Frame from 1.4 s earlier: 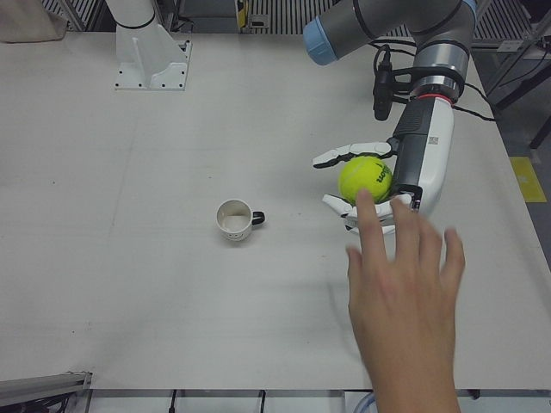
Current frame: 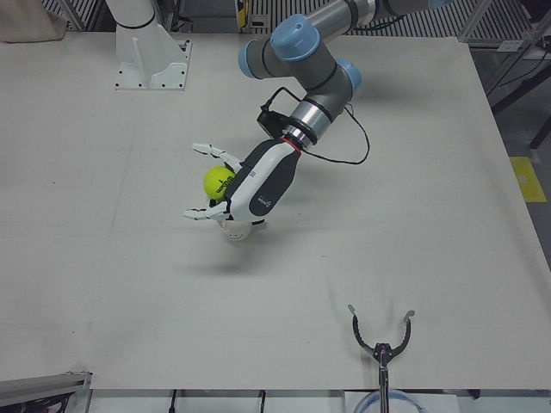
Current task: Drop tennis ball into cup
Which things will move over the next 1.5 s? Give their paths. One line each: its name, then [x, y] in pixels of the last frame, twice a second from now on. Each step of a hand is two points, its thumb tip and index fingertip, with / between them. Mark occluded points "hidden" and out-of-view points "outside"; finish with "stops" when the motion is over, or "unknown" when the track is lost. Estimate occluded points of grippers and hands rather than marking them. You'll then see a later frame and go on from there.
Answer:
yellow tennis ball: [221, 183] [236, 204] [237, 215] [238, 223]
white five-fingered robot hand: [193, 147]/[184, 213] [213, 138]/[209, 247] [210, 141]/[213, 254] [208, 144]/[216, 258]

